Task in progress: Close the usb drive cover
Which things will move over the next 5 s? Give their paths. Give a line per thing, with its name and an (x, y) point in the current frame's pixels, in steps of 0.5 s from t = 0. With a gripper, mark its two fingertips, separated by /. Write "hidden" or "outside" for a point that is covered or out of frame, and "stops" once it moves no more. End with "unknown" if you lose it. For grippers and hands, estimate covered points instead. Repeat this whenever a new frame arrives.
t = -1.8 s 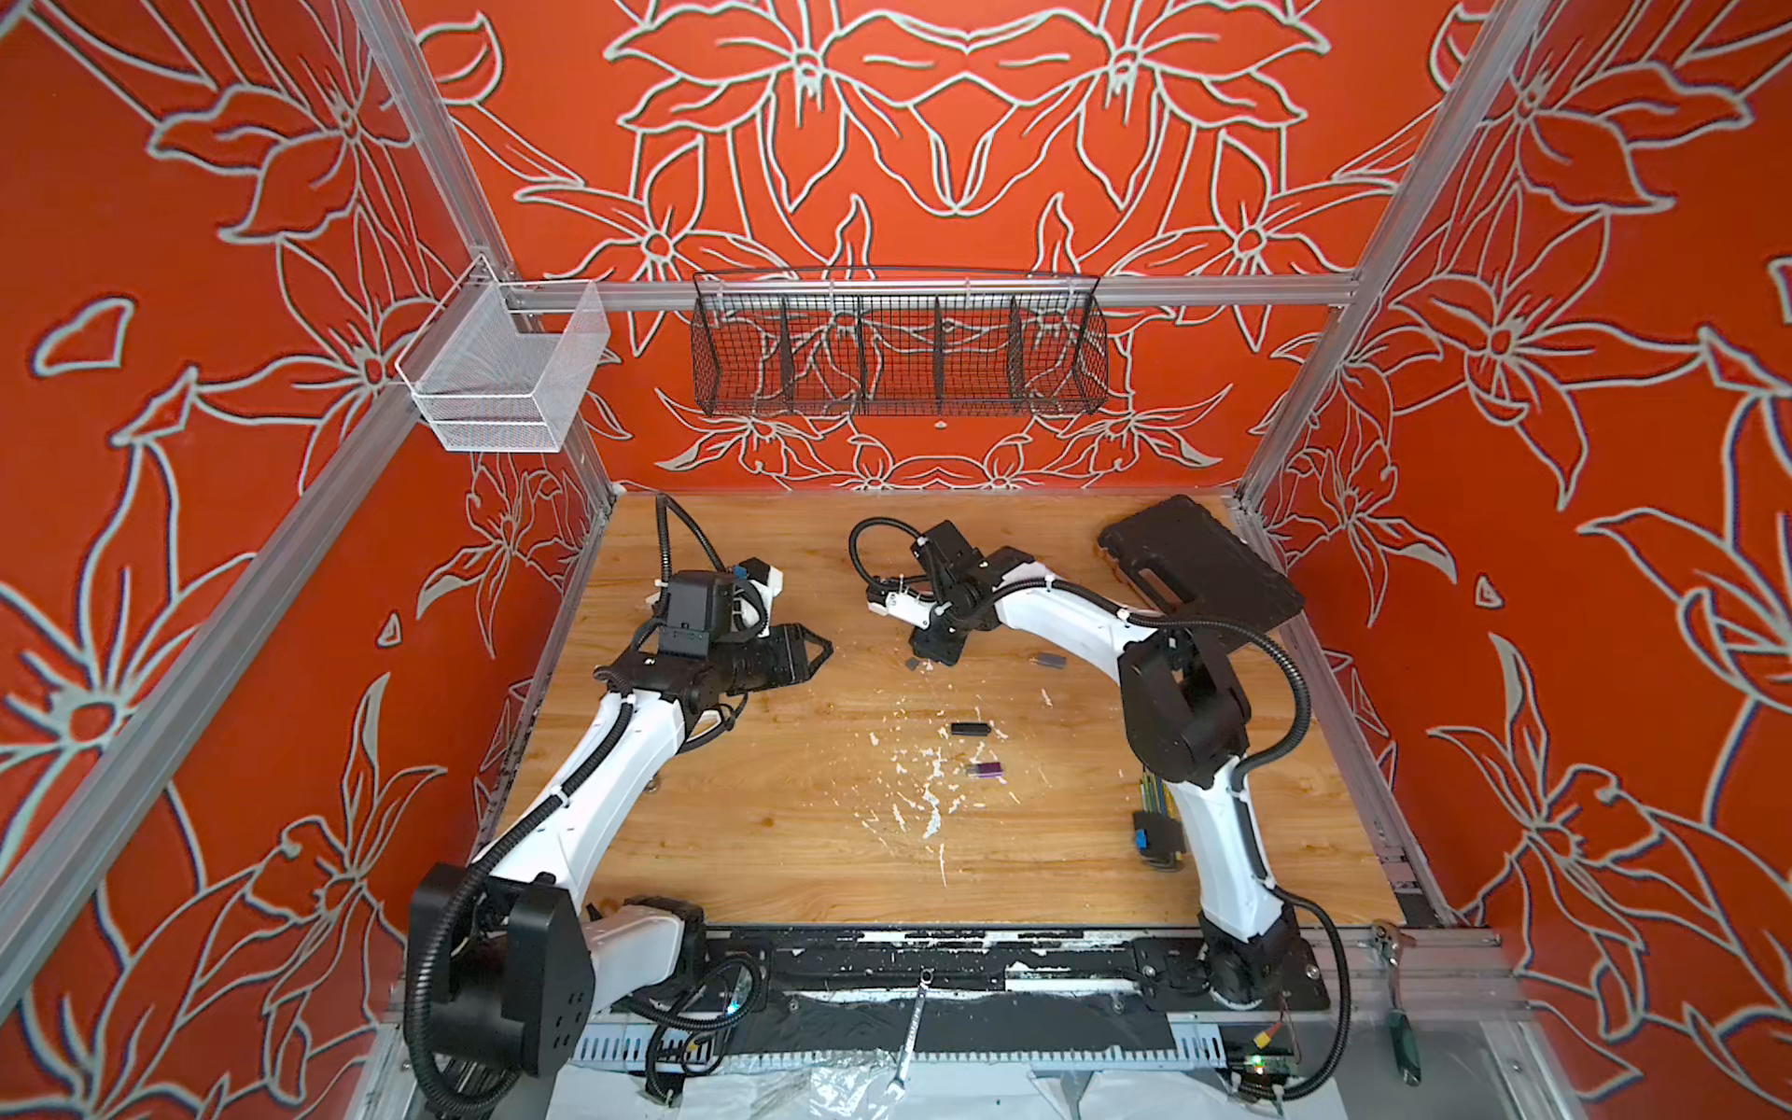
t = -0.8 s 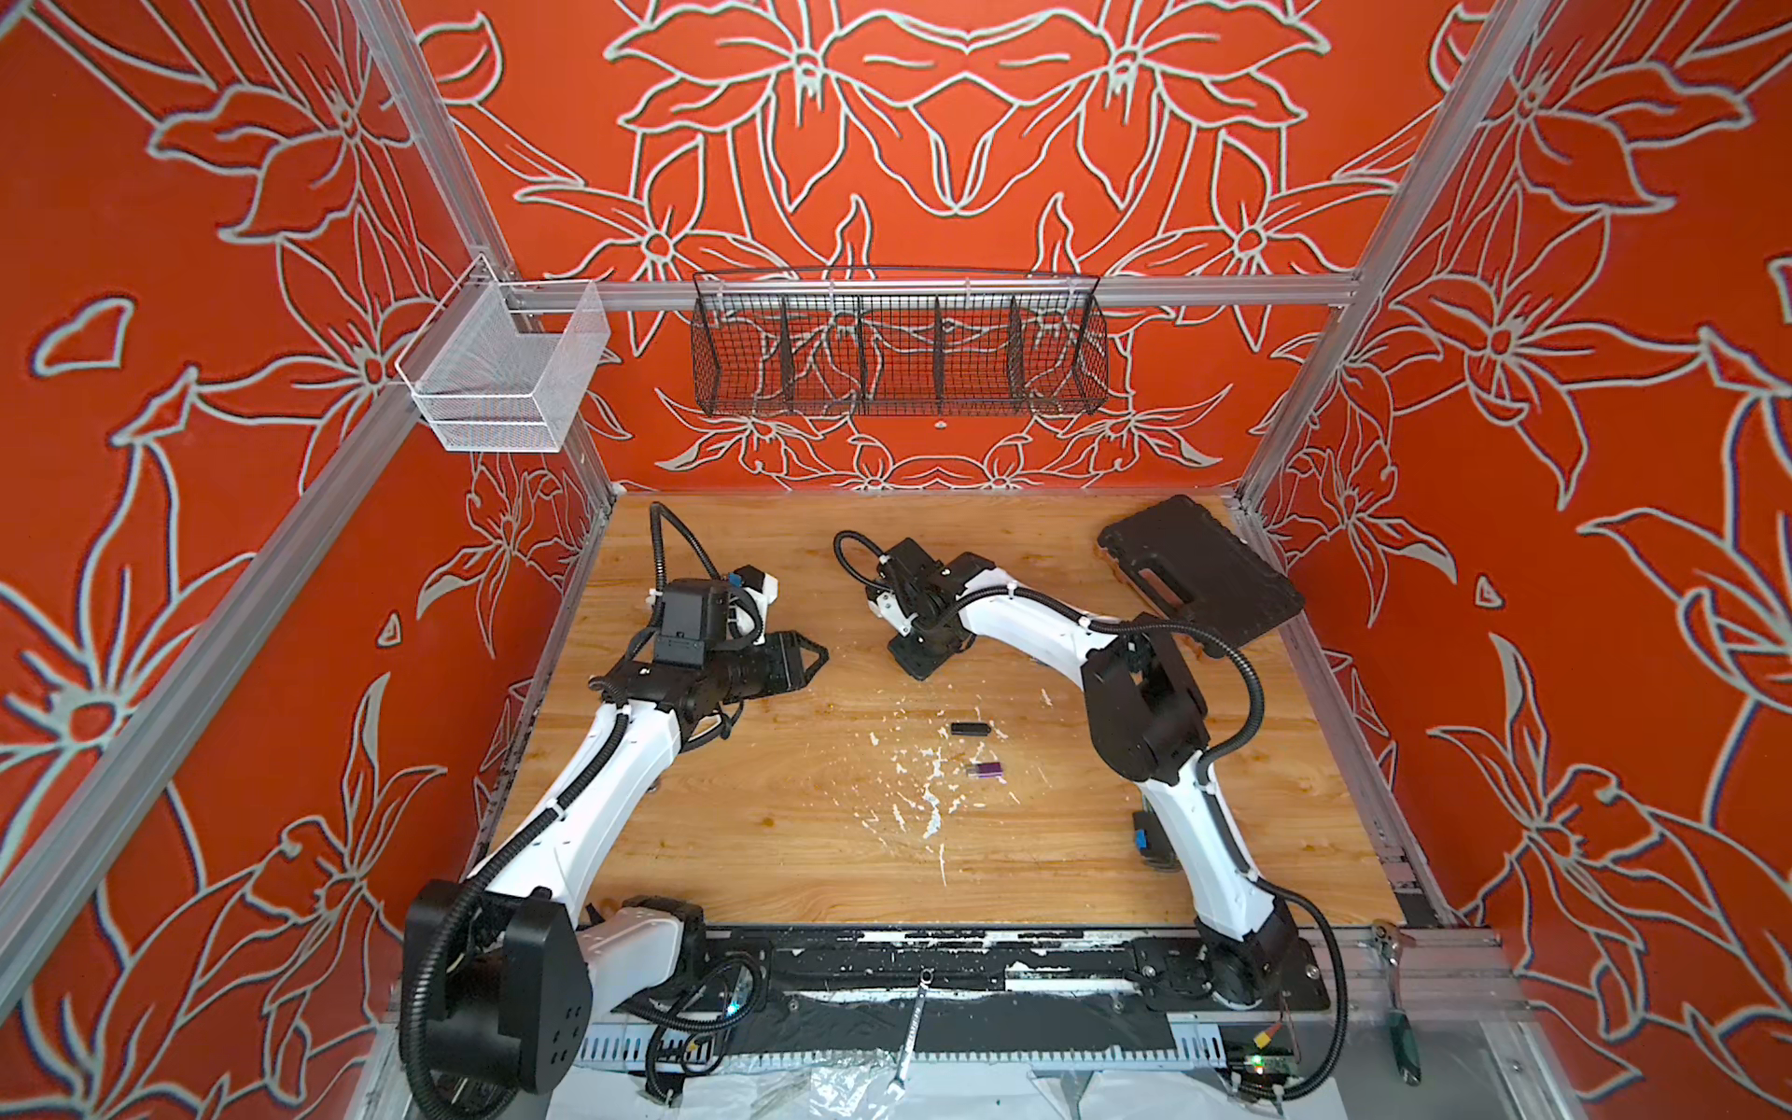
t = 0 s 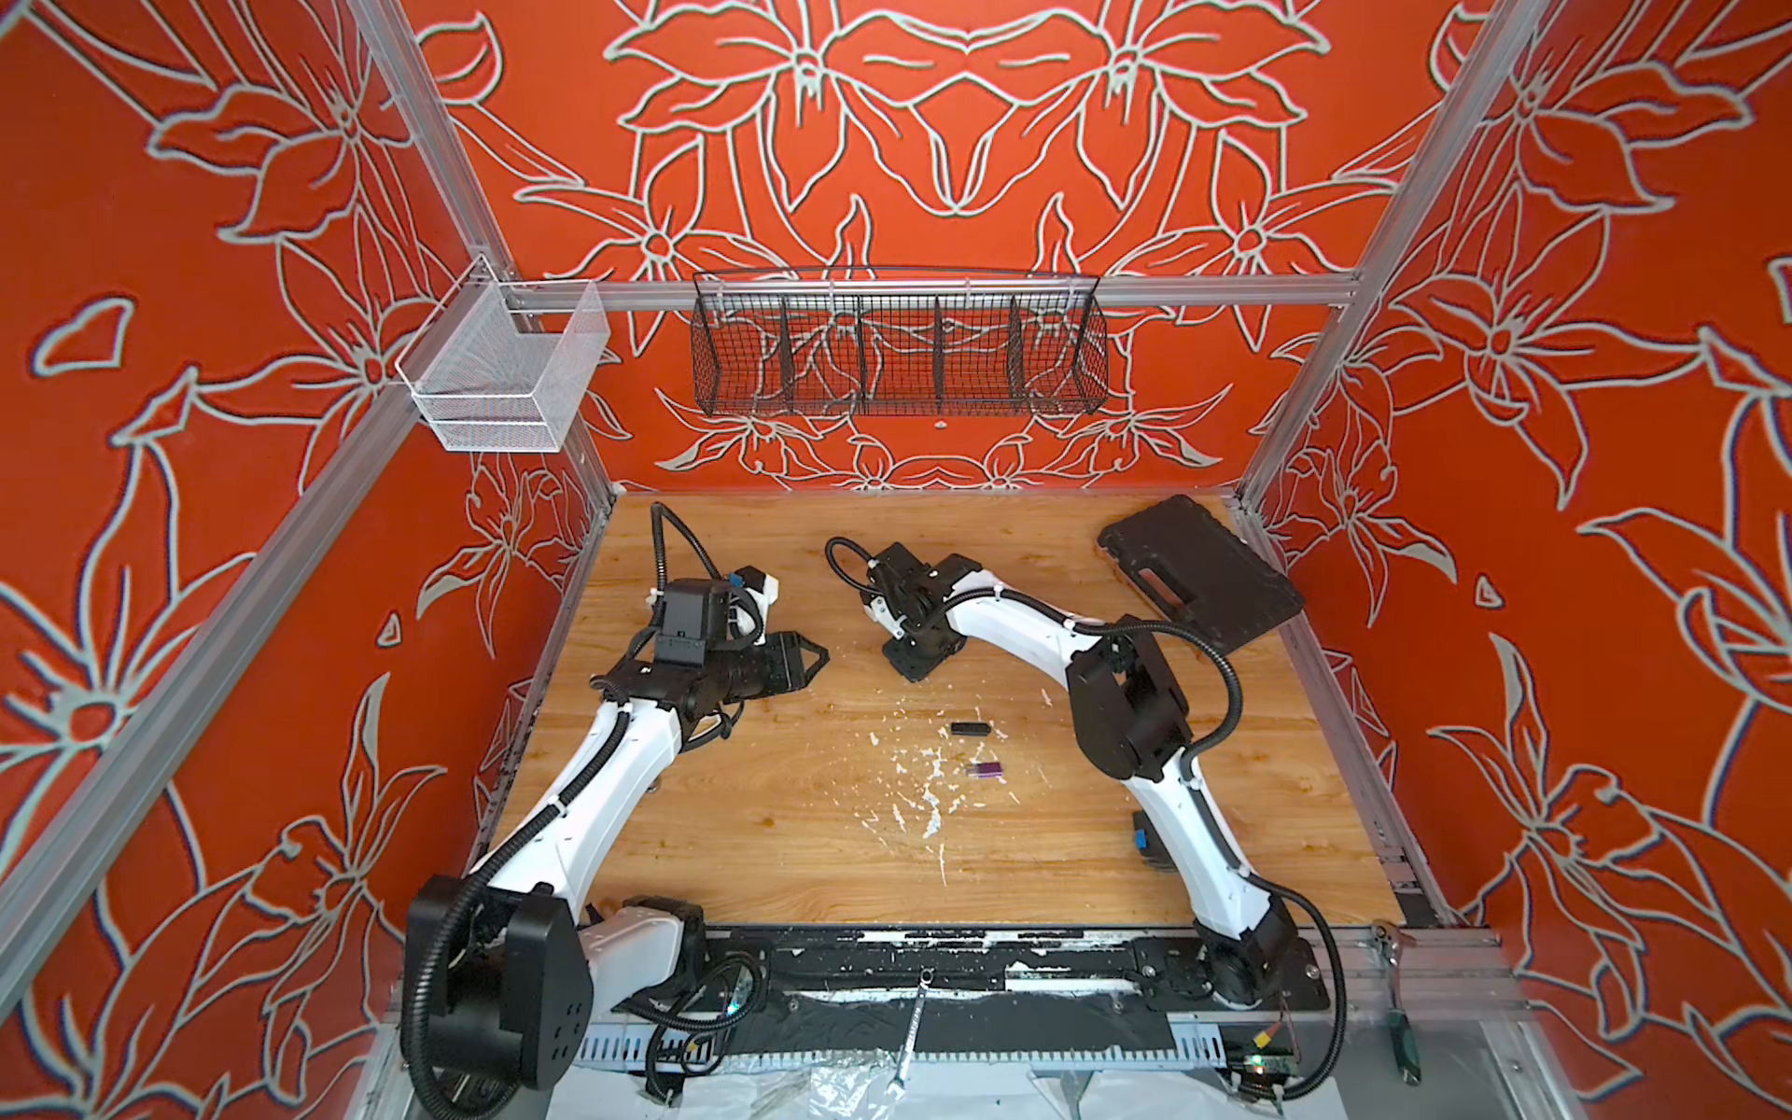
left gripper: (829, 658)/(829, 650) (829, 658)/(829, 650) (824, 670)/(828, 659) (830, 692)/(847, 672) (849, 690)/(863, 671) (865, 686)/(875, 666) (875, 685)/(883, 667) (880, 680)/(884, 670) (881, 676)/(881, 670) (879, 669)/(879, 661) (877, 664)/(877, 655)
right gripper: (913, 680)/(888, 655) (910, 678)/(888, 655) (910, 683)/(893, 663) (897, 684)/(889, 673) (882, 691)/(877, 683) (878, 693)/(874, 685) (876, 691)/(874, 682) (876, 689)/(874, 679) (879, 690)/(878, 673) (905, 679)/(907, 657) (982, 650)/(973, 635)

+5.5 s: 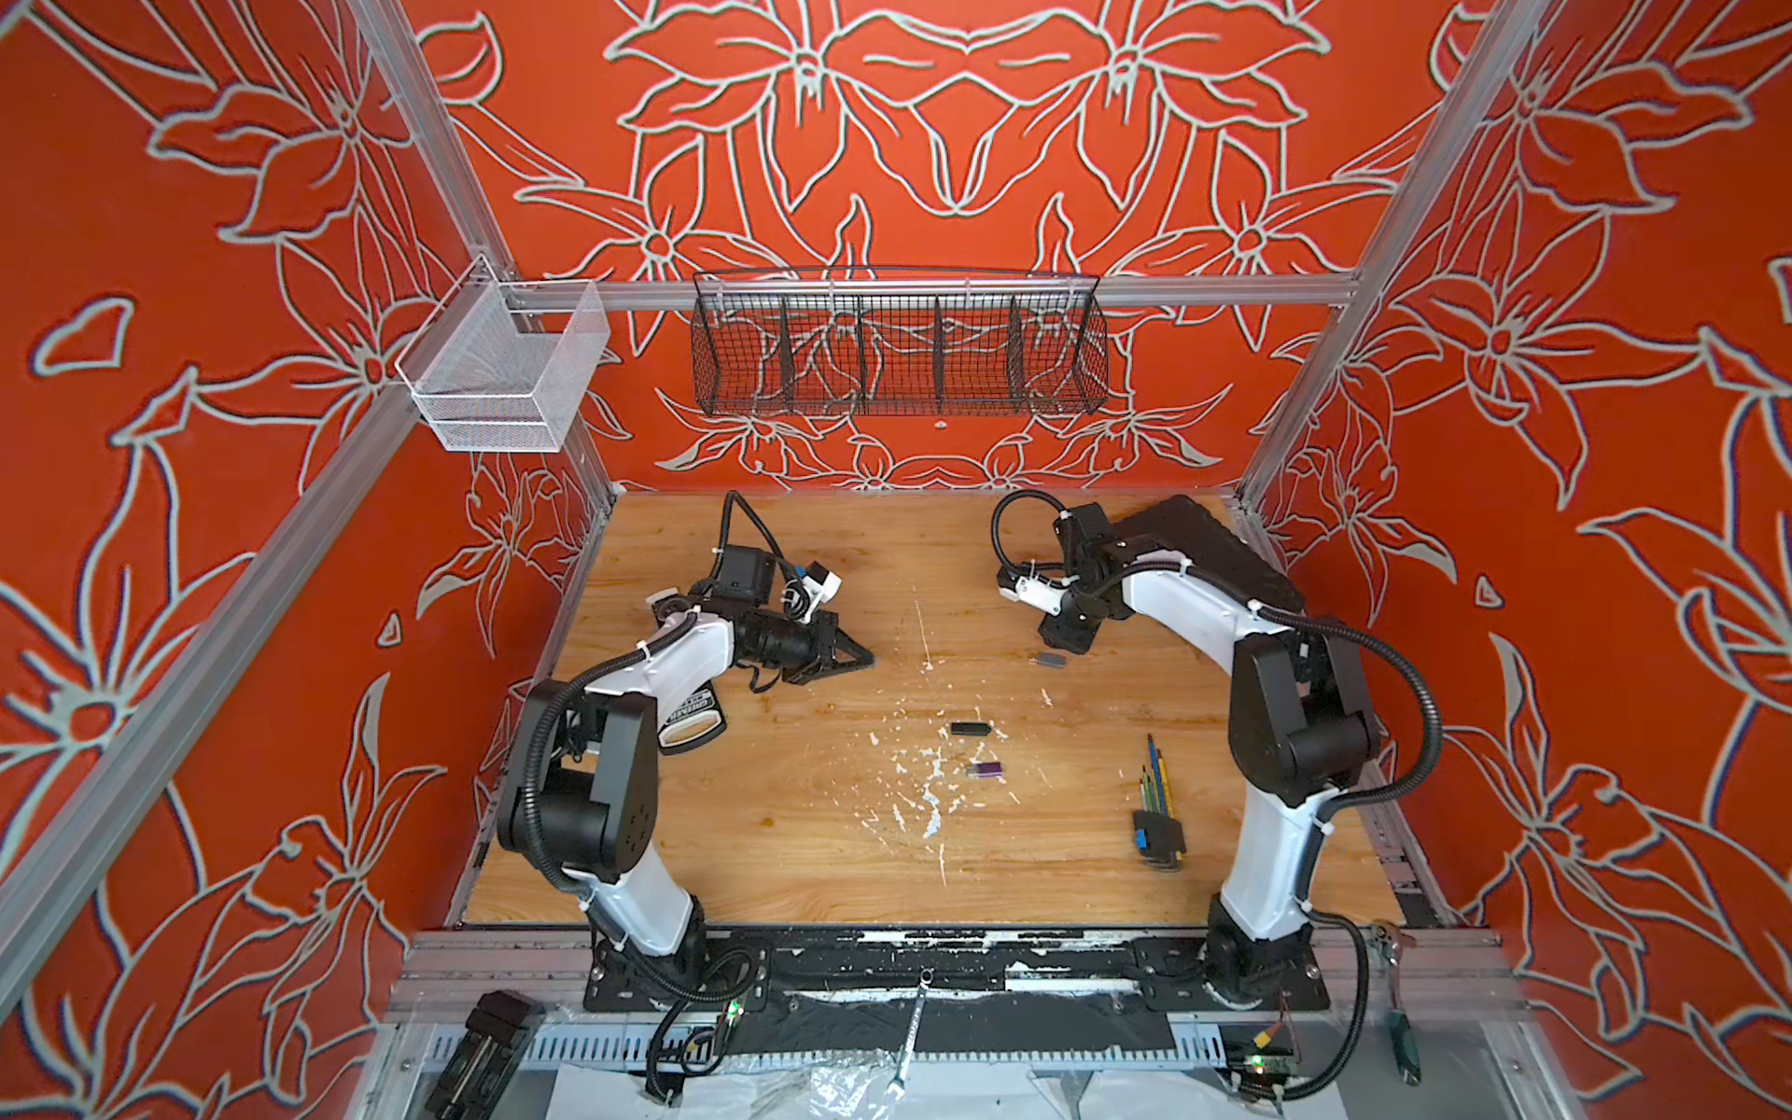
grey usb drive: (1050, 661) (1050, 661) (1050, 661) (1045, 659) (1038, 656) (954, 664) (925, 670) stops
right gripper: (1058, 652)/(1042, 633) (1058, 661)/(1042, 642) (1056, 670)/(1044, 650) (1050, 669)/(1041, 651) (1041, 665)/(1035, 650) (963, 675)/(960, 661) (933, 679)/(931, 665) stops

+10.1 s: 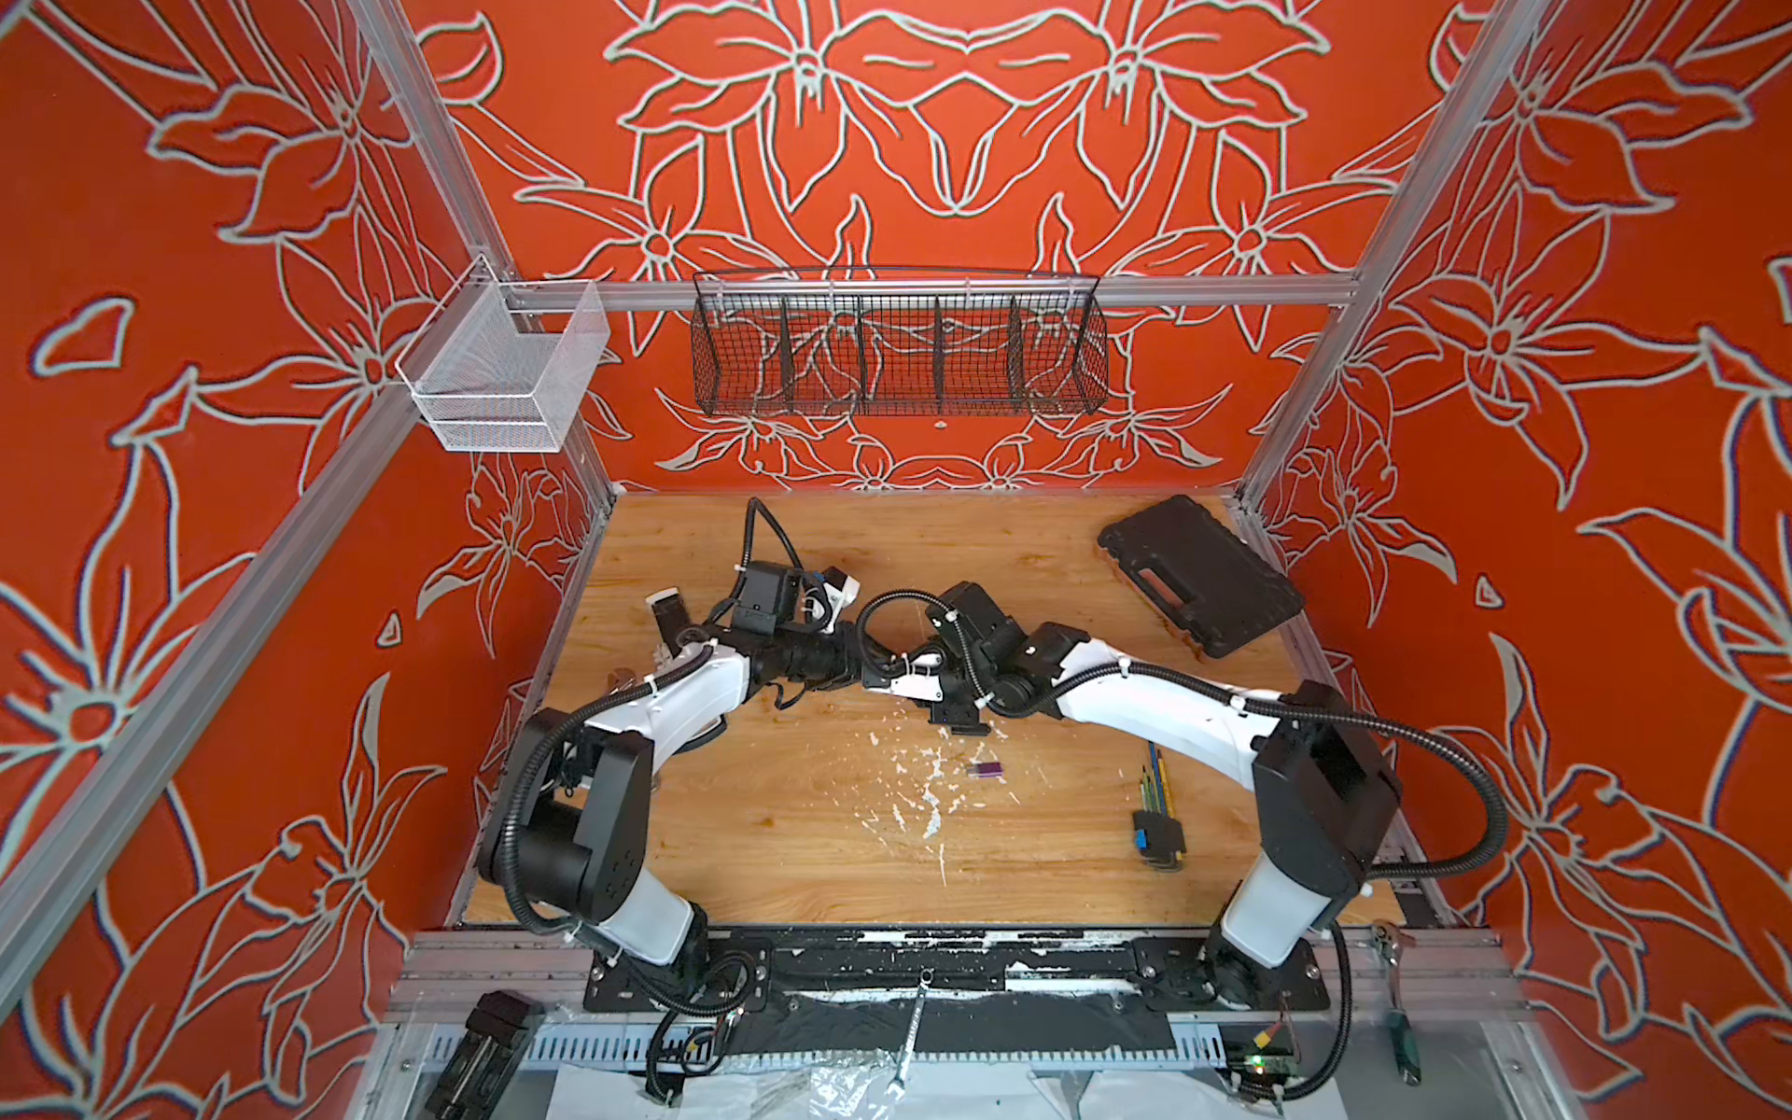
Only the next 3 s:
left gripper: (890, 680)/(896, 655) (829, 644)/(837, 627) (808, 660)/(816, 642) (774, 676)/(775, 646) (748, 698)/(743, 659) (754, 712)/(749, 672) (767, 706)/(764, 664)
right gripper: (916, 694)/(916, 683) (938, 689)/(935, 675) (944, 704)/(939, 684) (1010, 682)/(996, 652) (1093, 686)/(1081, 647) (1129, 714)/(1129, 671) (1117, 706)/(1117, 661)

